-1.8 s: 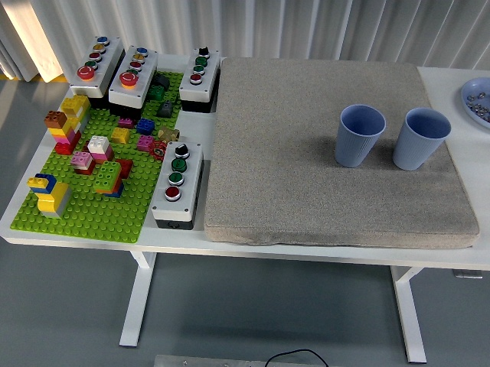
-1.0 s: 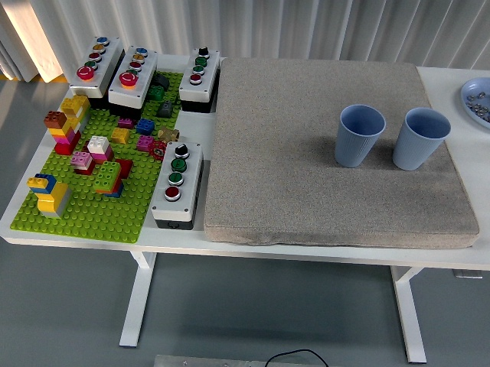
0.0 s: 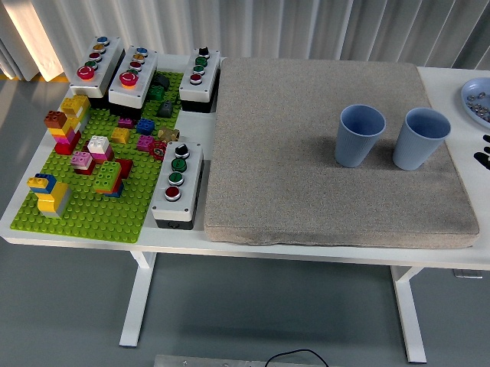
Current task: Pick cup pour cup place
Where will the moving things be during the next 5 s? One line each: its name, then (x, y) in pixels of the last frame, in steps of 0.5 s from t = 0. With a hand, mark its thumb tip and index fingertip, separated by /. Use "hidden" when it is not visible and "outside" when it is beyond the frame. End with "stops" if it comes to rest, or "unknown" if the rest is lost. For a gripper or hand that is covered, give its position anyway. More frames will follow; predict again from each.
right robot hand: (475, 155)/(484, 150) (459, 158)/(466, 154) (446, 162)/(453, 159) (444, 171)/(452, 167) (435, 173)/(443, 170) (433, 168)/(440, 167) (432, 164)/(438, 163) (429, 159)/(436, 160) (426, 154)/(434, 156) stops

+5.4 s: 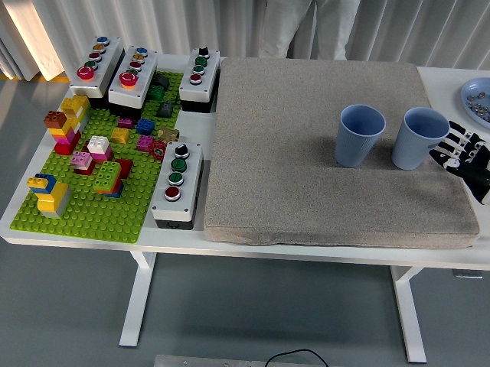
right robot hand: (430, 152)/(436, 154) (426, 148)/(433, 150) (424, 148)/(432, 151) (421, 152)/(429, 155) (418, 155)/(427, 157) (420, 148)/(427, 158) (420, 146)/(426, 160) (417, 146)/(425, 160) (414, 145)/(424, 158) (412, 143)/(423, 156) (410, 142)/(423, 153)

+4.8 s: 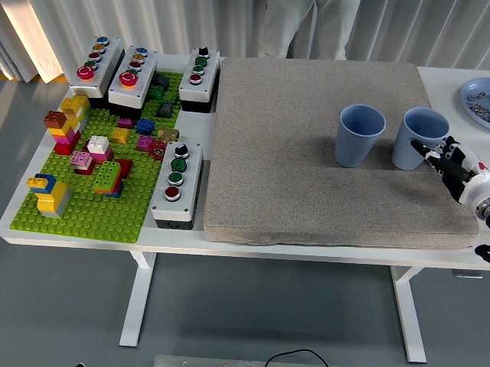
right robot hand: (411, 142)/(423, 154) (408, 141)/(423, 151) (406, 139)/(423, 148) (404, 139)/(423, 144) (403, 140)/(423, 140) (403, 146)/(427, 133) (403, 145)/(428, 132) (403, 145)/(429, 131) (404, 143)/(430, 128) (403, 142)/(429, 125) (404, 140)/(430, 122)

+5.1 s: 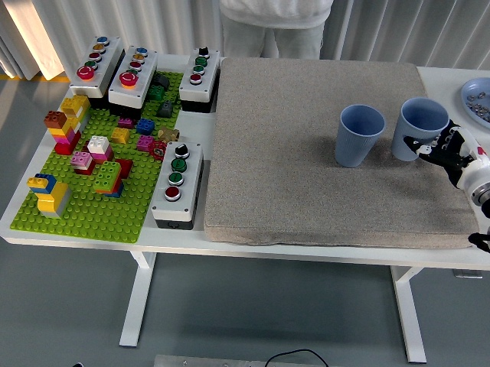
blue plastic cup: (419, 128) (419, 124) (418, 125) (420, 128) (421, 127) (424, 126) (424, 122) (419, 115) (411, 107) (407, 96) (401, 91)
right robot hand: (404, 139)/(430, 122) (404, 137)/(431, 116) (402, 138)/(430, 118) (404, 141)/(432, 121) (404, 140)/(433, 119) (407, 138)/(435, 117) (407, 135)/(435, 113) (402, 130)/(430, 104) (396, 125)/(423, 94) (393, 117)/(418, 81) (389, 114)/(411, 73)
human hand on the right: outside (376, 26)/(384, 50) (417, 57)/(422, 86) (376, 33)/(381, 52) (234, 19)/(226, 24) outside outside outside outside outside outside

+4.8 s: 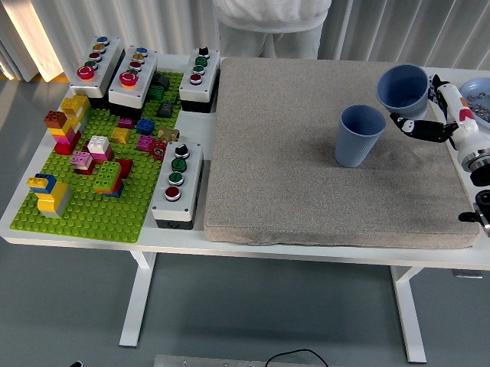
blue plastic cup: (403, 93) (398, 89) (398, 89) (402, 90) (406, 90) (403, 91) (398, 91) (394, 90) stops
right robot hand: (391, 115)/(414, 76) (387, 112)/(407, 68) (387, 115)/(403, 65) (392, 116)/(405, 65) (396, 116)/(408, 65) (394, 116)/(405, 65) (388, 117)/(398, 66) (385, 116)/(393, 65) (385, 115)/(391, 64) stops

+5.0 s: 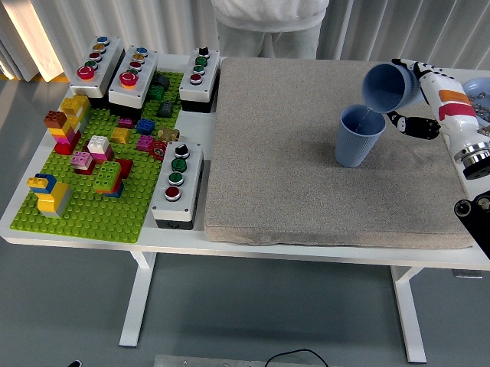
blue plastic cup: (394, 87) (396, 89) (399, 89) (402, 87) (403, 85) (403, 83) (404, 82) (403, 82) (401, 83) stops
right robot hand: (388, 113)/(392, 60) (390, 114)/(394, 62) (394, 114)/(397, 62) (397, 112)/(400, 60) (399, 110)/(401, 58) (399, 109)/(401, 56) (401, 107)/(402, 55) (400, 107)/(401, 54) (399, 107)/(399, 54) stops

